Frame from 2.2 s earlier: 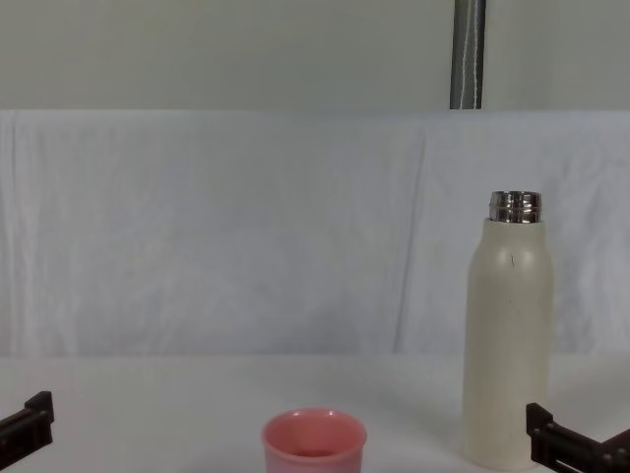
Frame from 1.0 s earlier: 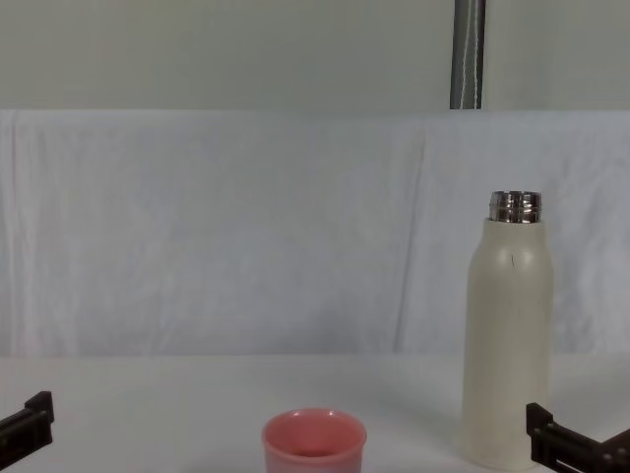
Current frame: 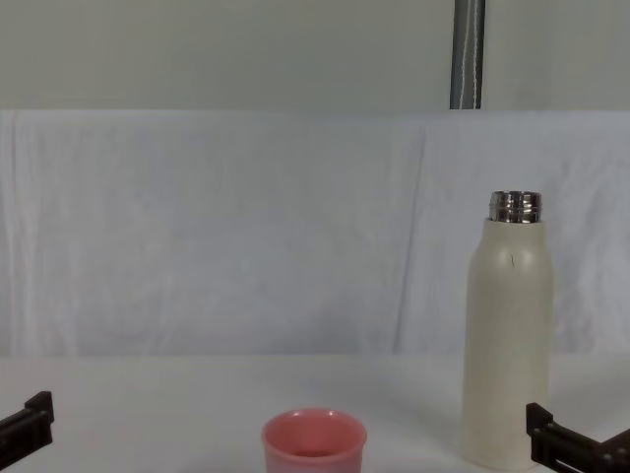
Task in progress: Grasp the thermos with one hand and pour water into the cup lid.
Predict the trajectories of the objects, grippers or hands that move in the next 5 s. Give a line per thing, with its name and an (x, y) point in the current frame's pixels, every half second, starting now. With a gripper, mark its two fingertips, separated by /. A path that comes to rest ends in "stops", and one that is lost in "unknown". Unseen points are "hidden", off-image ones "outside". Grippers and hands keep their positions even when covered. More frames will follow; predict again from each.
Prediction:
robot's right gripper: (529, 404)/outside (529, 404)/outside (529, 404)/outside (529, 388)/outside (523, 355)/(622, 342) (521, 338)/(614, 325) (510, 342)/(596, 334) (491, 344)/(571, 338) (487, 356)/(564, 351) (482, 341)/(556, 340) (474, 331)/(546, 331)

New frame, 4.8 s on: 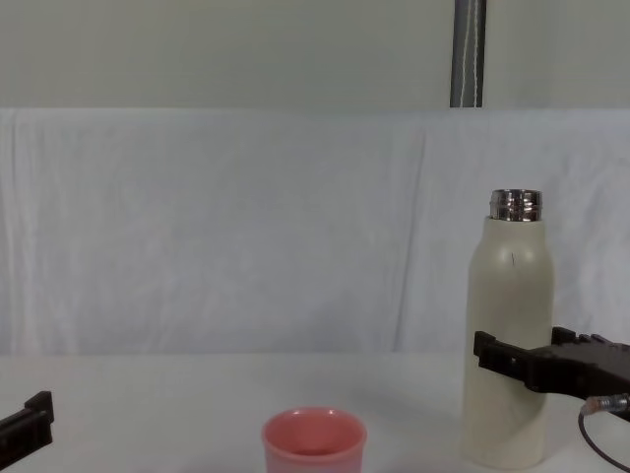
cream thermos bottle: (508, 340) (508, 340) (508, 340) (503, 337) (504, 338) (504, 338) (507, 324) (511, 301) (531, 282) (529, 289) (509, 313)
robot's right gripper: (476, 333)/(549, 333) (474, 335)/(545, 335) (466, 336)/(537, 337) (457, 337)/(528, 337) (458, 337)/(528, 337) (459, 338)/(527, 338) (459, 337)/(527, 337) (467, 300)/(535, 297) (492, 285)/(562, 262) (486, 314)/(556, 272) (472, 348)/(536, 286)

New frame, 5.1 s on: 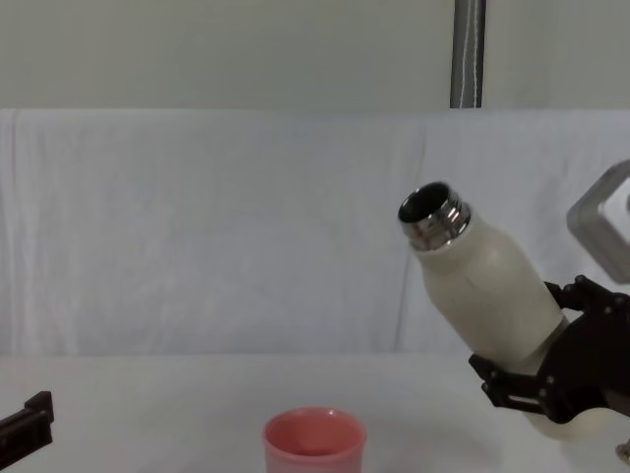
cream thermos bottle: (505, 318) (493, 330) (482, 342) (471, 346) (461, 340) (442, 337) (429, 338) (431, 341) (433, 343) stops
robot's right gripper: (471, 356)/(533, 291) (478, 377)/(534, 304) (468, 386)/(515, 306) (474, 387)/(512, 303) (465, 380)/(498, 296) (442, 375)/(472, 290) (436, 377)/(463, 292) (441, 376)/(465, 290) (443, 376)/(466, 290) (441, 378)/(462, 292) (441, 378)/(461, 292)

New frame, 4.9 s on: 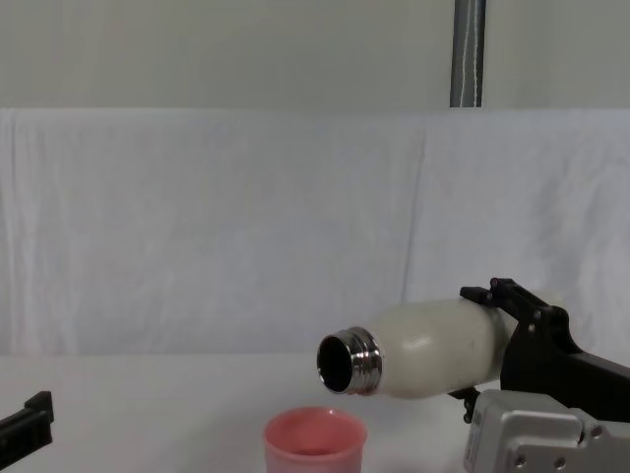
robot's right gripper: (441, 378)/(461, 292) (437, 376)/(457, 289) (435, 373)/(454, 287) stops

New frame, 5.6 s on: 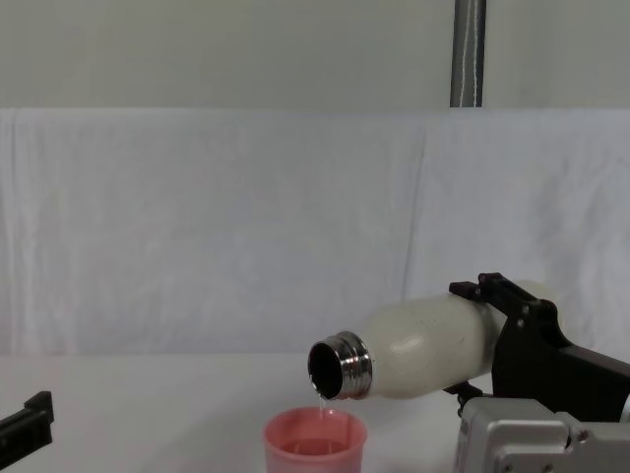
cream thermos bottle: (429, 342) (429, 342) (428, 342) (427, 340) (426, 338) (423, 330) (447, 302) (495, 274) (543, 277) (556, 292) (552, 308)
robot's right gripper: (434, 373)/(451, 287) (434, 374)/(450, 288) (433, 374)/(450, 288) (433, 374)/(449, 288) (431, 371)/(448, 284) (421, 367)/(444, 279) (431, 347)/(474, 268) (469, 304)/(534, 255) (501, 286)/(572, 270) (511, 297)/(581, 299) (505, 309)/(573, 310)

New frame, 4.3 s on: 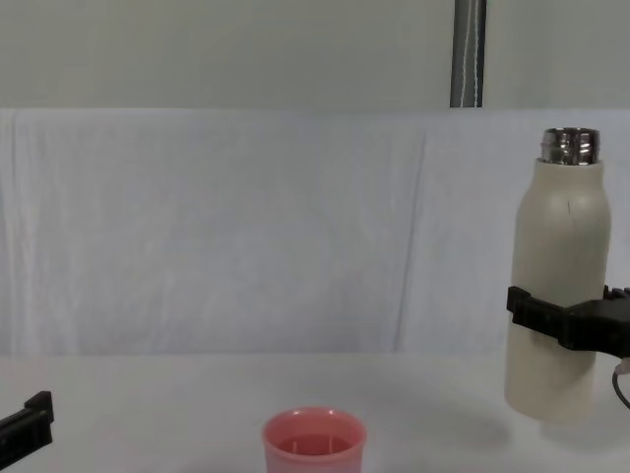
cream thermos bottle: (558, 285) (554, 302) (544, 314) (532, 322) (520, 326) (520, 328) (520, 331) stops
robot's right gripper: (511, 289)/(582, 287) (508, 304)/(577, 306) (498, 314)/(566, 313) (487, 322)/(554, 320) (476, 325)/(542, 324) (476, 331)/(542, 329) (476, 331)/(542, 329) (475, 330)/(543, 328) (475, 330)/(543, 328) (479, 333)/(548, 330) (491, 347)/(562, 342)

